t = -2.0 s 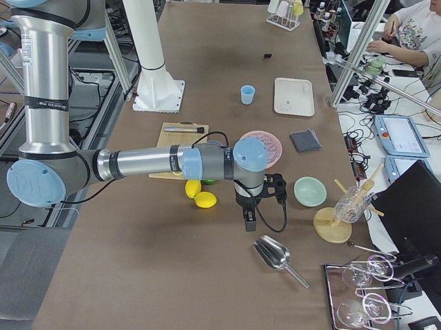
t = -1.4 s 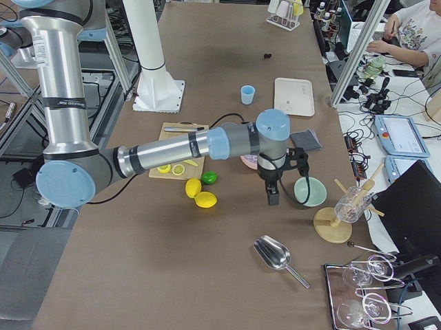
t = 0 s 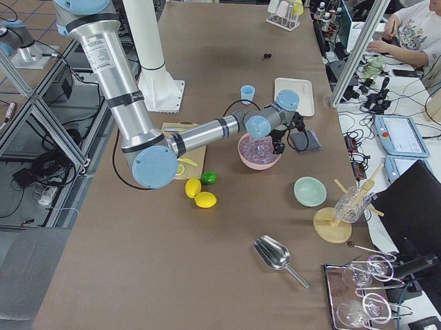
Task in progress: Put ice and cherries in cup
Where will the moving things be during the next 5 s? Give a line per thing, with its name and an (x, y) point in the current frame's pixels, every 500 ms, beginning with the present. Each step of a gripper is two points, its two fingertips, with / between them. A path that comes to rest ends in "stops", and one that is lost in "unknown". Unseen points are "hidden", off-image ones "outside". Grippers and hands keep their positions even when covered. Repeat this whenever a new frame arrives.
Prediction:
robot's right gripper: (267, 137)/(273, 153) (262, 140)/(268, 154) (259, 141)/(264, 153) (257, 143)/(262, 154) (257, 146)/(261, 153) (260, 146)/(262, 150) (266, 122)/(267, 126) (270, 90)/(270, 94) (257, 77)/(257, 80) (251, 81)/(252, 84) (249, 84)/(249, 87)

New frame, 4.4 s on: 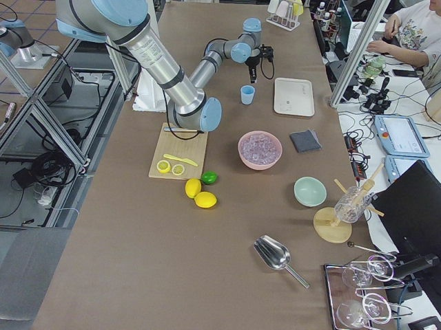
robot's right gripper: (252, 79)/(253, 82) (249, 84)/(250, 88) (248, 84)/(249, 88) (258, 83)/(261, 93) (266, 110)/(271, 121) (260, 140)/(264, 152) (257, 144)/(261, 156) (253, 146)/(258, 157) (252, 147)/(256, 157) (252, 149)/(256, 159) (253, 150)/(256, 160)

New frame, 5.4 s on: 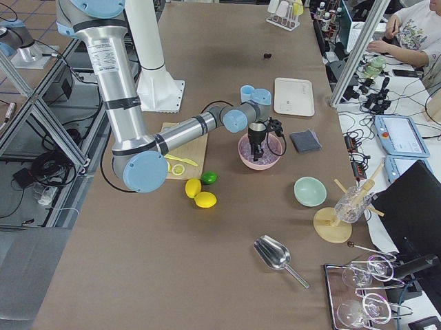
clear ice cube: (258, 159) (258, 159) (258, 132) (258, 102) (254, 96) (249, 91) hidden hidden hidden hidden hidden
robot's right gripper: (253, 154)/(256, 161) (253, 156)/(255, 160) (259, 140)/(260, 144) (256, 101)/(257, 104) (249, 86)/(249, 89) (248, 86)/(248, 89) (248, 86)/(249, 89) (251, 83)/(251, 90) (255, 83)/(258, 95) (254, 108)/(261, 122) (261, 131)/(271, 145)

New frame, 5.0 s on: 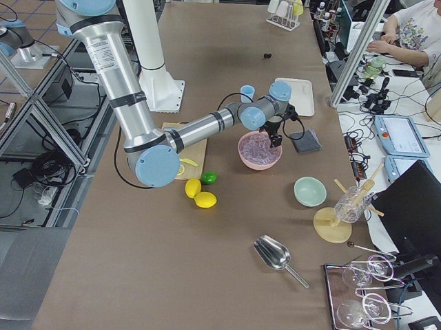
robot's right gripper: (261, 132)/(271, 146) (260, 135)/(269, 150) (256, 139)/(264, 153) (252, 140)/(261, 154) (249, 141)/(257, 155) (249, 143)/(257, 154) (252, 148)/(255, 153) (253, 143)/(256, 148) (256, 120)/(259, 124) (253, 94)/(255, 98) (253, 83)/(255, 87)

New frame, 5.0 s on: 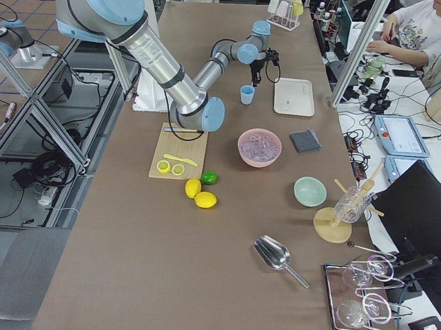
robot's left gripper: outside/(265, 4) outside/(265, 4) outside/(266, 5) (271, 7)/(267, 13) (273, 27)/(268, 33) (270, 40)/(265, 46) (265, 46)/(260, 52) (265, 49)/(261, 55) (264, 53)/(260, 59) (263, 56)/(261, 59) (263, 58)/(263, 59)
robot's right gripper: (253, 83)/(254, 86) (251, 83)/(252, 87) (252, 81)/(254, 89) (267, 91)/(270, 101) (279, 133)/(285, 146) (265, 177)/(274, 193) (244, 184)/(253, 202) (239, 185)/(247, 203) stops

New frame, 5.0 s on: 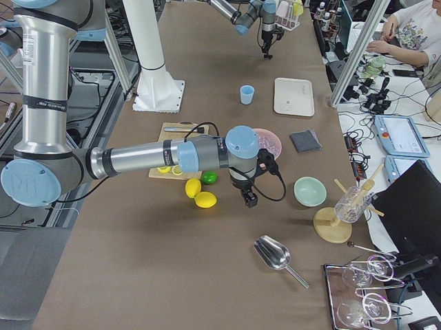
dark red cherries: (268, 56) (263, 63) (258, 70) (254, 77) (252, 81) (250, 86) hidden hidden hidden hidden hidden
robot's left gripper: (264, 57)/(263, 58) (270, 57)/(269, 58) (268, 64)/(267, 65) (250, 76)/(249, 76) (244, 82)/(243, 83) (245, 84)/(244, 85) (245, 82)/(241, 85) (262, 66)/(259, 70) (278, 32)/(276, 36) (274, 9)/(273, 13) outside
robot's right gripper: (238, 185)/(248, 203) (238, 186)/(249, 204) (241, 183)/(252, 200) (245, 183)/(256, 200) (245, 183)/(256, 201) (244, 184)/(255, 201) (244, 184)/(255, 201) (243, 185)/(254, 203) (244, 186)/(255, 205) (248, 187)/(259, 208) (249, 190)/(259, 211)

